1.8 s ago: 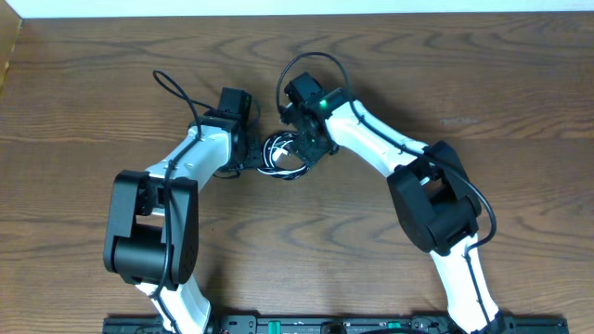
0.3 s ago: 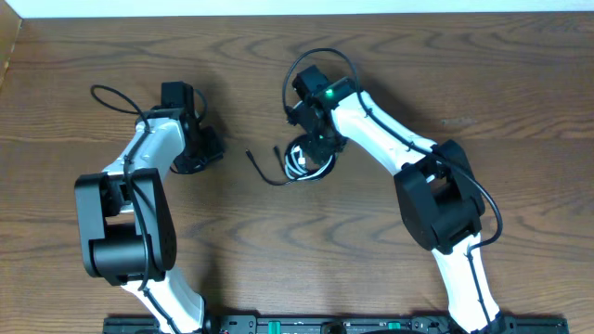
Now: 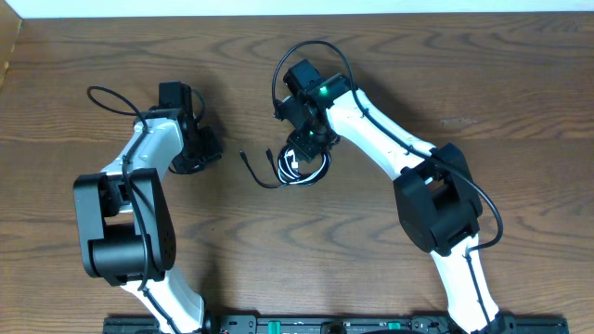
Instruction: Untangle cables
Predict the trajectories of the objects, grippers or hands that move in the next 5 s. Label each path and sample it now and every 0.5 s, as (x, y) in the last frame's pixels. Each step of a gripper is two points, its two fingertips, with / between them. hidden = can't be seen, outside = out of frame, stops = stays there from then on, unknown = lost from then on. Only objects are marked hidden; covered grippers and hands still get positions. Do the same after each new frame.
black cable: (293, 167) (293, 167) (293, 167) (294, 159) (299, 152) (301, 143) (302, 135) (296, 130) (296, 129) (293, 130) (291, 132)
white cable: (303, 166) (303, 166) (303, 166) (304, 157) (309, 150) (308, 141) (306, 133) (298, 128) (298, 128) (296, 130) (294, 131)
robot's left gripper: (204, 162)/(215, 156) (208, 161)/(219, 155) (208, 161)/(219, 155) (213, 160)/(224, 154) (233, 154)/(245, 149) (235, 153)/(248, 148) (255, 142)/(264, 136) (268, 131)/(277, 121) (271, 131)/(280, 122) (270, 128)/(277, 123) (267, 131)/(269, 129)
robot's right gripper: (299, 156)/(312, 143) (283, 164)/(297, 155) (280, 173)/(292, 164) (285, 162)/(293, 157) (292, 154)/(296, 152) (300, 148)/(300, 148) (289, 131)/(289, 131) (277, 125)/(277, 125) stops

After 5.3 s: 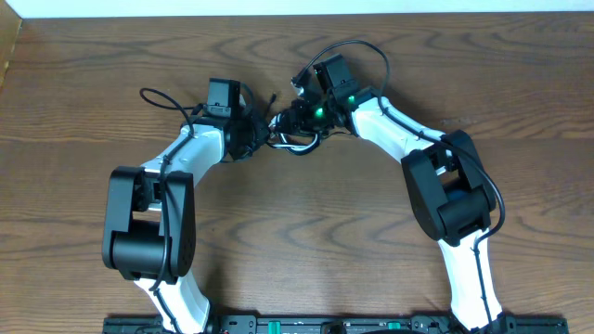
black cable: (291, 134) (276, 142) (275, 142) (275, 142) (275, 142) (276, 141) (276, 139) (275, 135) (282, 138) (285, 132) (286, 131)
white cable: (294, 133) (280, 143) (280, 143) (279, 144) (280, 143) (280, 142) (279, 143) (277, 139) (284, 143) (288, 137) (289, 136)
robot's left gripper: (265, 135)/(266, 134) (237, 139)/(238, 138) (235, 140)/(242, 135) (236, 143)/(248, 135) (232, 144)/(244, 134) (247, 148)/(257, 140) (253, 144)/(254, 143) (251, 136)/(252, 135) (263, 134)/(264, 134) stops
robot's right gripper: (279, 129)/(279, 129) (296, 133)/(296, 133) (285, 119)/(289, 119) (271, 126)/(277, 125) (263, 131)/(276, 129) (262, 134)/(273, 134) (263, 135)/(275, 136) (261, 122)/(275, 126) (262, 121)/(272, 128) (271, 121)/(271, 121) (269, 110)/(282, 120)

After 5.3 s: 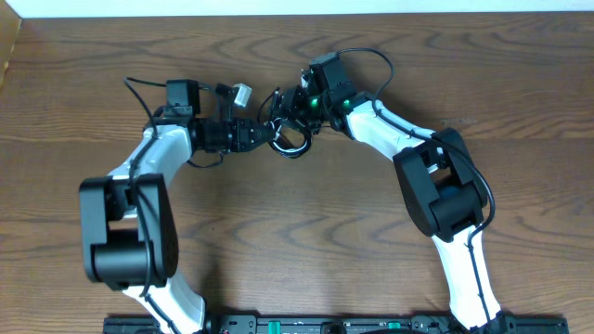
black cable: (287, 130) (270, 131) (256, 135) (247, 141) (246, 144) (250, 143) (255, 143) (259, 142) stops
white cable: (290, 135) (272, 134) (257, 138) (248, 143) (249, 145) (254, 144) (259, 143) stops
robot's left gripper: (273, 132)/(273, 132) (243, 129)/(244, 129) (218, 139)/(219, 138) (217, 142)/(219, 141) (215, 149)/(225, 143) (219, 145)/(231, 138) (202, 149)/(218, 138) (221, 144)/(238, 133) (224, 149)/(242, 140) stops
robot's right gripper: (269, 110)/(280, 120) (275, 116)/(287, 124) (277, 119)/(285, 120) (259, 134)/(259, 134) (261, 143)/(261, 143) (271, 143)/(271, 143) (284, 139)/(284, 139) stops

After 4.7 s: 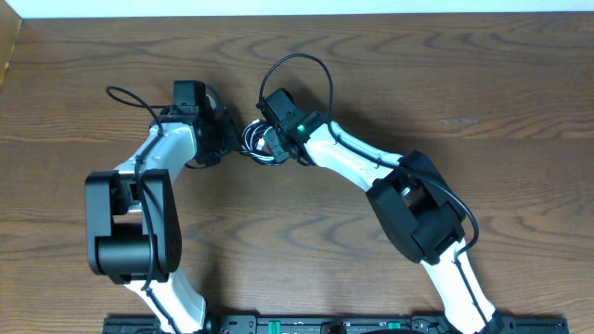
robot's left gripper: (223, 149)/(242, 140) (224, 148)/(243, 140) (226, 153)/(247, 147) (207, 162)/(228, 154) (203, 162)/(217, 155) (206, 157)/(219, 151) (217, 147)/(219, 147) (223, 134)/(224, 134) (220, 124)/(221, 124) (218, 122)/(219, 121) (212, 119)/(213, 118)
robot's right gripper: (284, 139)/(284, 139) (284, 139)/(284, 139) (283, 139)/(285, 139) (283, 139)/(285, 138) (283, 139)/(285, 138) (279, 141)/(284, 139) (284, 130)/(298, 124) (292, 138)/(306, 132) (269, 154)/(288, 140) (246, 169)/(260, 149) (242, 162)/(252, 148)

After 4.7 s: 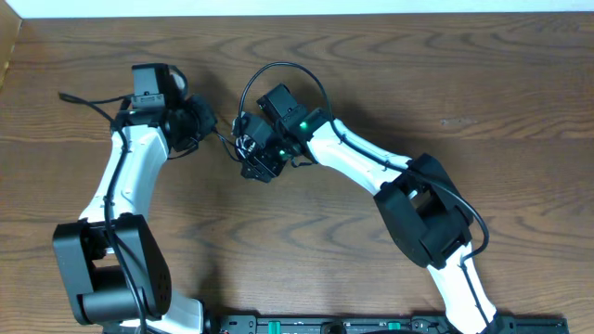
black cable: (254, 145) (255, 142) (257, 141) (260, 140) (263, 139) (266, 138) (273, 133) (277, 128) (274, 127) stops
white cable: (258, 146) (259, 143) (261, 142) (265, 142) (268, 141) (272, 141) (277, 137) (280, 134) (277, 133) stops
robot's left gripper: (211, 120)/(212, 119) (214, 118)/(216, 117) (216, 118)/(217, 117) (216, 118)/(217, 117) (218, 111)/(219, 110) (229, 105)/(229, 104) (231, 104)/(232, 103) (214, 136)/(224, 126) (232, 137)/(247, 128) (241, 128)/(256, 120) (247, 126)/(257, 120)
robot's right gripper: (244, 173)/(257, 154) (243, 160)/(252, 146) (247, 155)/(252, 148) (253, 144)/(253, 144) (247, 147)/(255, 139) (243, 143)/(251, 136) (246, 137)/(246, 137) (263, 121)/(263, 121) (254, 110)/(254, 110) stops

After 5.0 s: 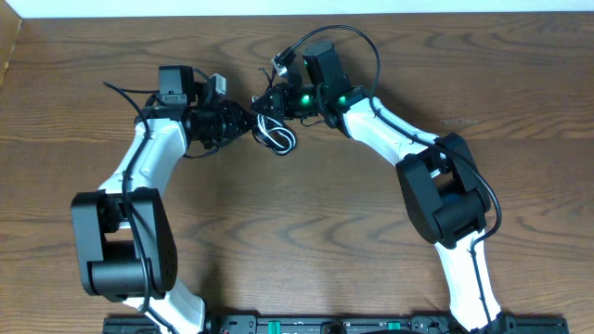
black cable: (273, 125) (274, 129) (270, 132) (267, 135) (269, 138) (276, 139) (275, 136) (275, 133) (276, 129) (273, 125) (265, 123)
robot's left gripper: (247, 126)/(257, 120) (253, 123)/(254, 123) (247, 124)/(248, 123) (247, 126)/(248, 125) (242, 131)/(258, 124) (253, 140)/(271, 134) (264, 136)/(266, 135) (262, 132)/(263, 132) (265, 118)/(266, 118) (266, 105)/(267, 104) (257, 102)/(257, 101)
robot's right gripper: (252, 108)/(252, 108) (255, 107)/(255, 107) (270, 108)/(270, 108) (280, 113)/(280, 113) (271, 117)/(271, 117) (270, 116)/(270, 116) (270, 116)/(270, 116) (279, 108)/(279, 108) (273, 116)/(273, 116) (257, 122)/(257, 122) (260, 116)/(275, 113)

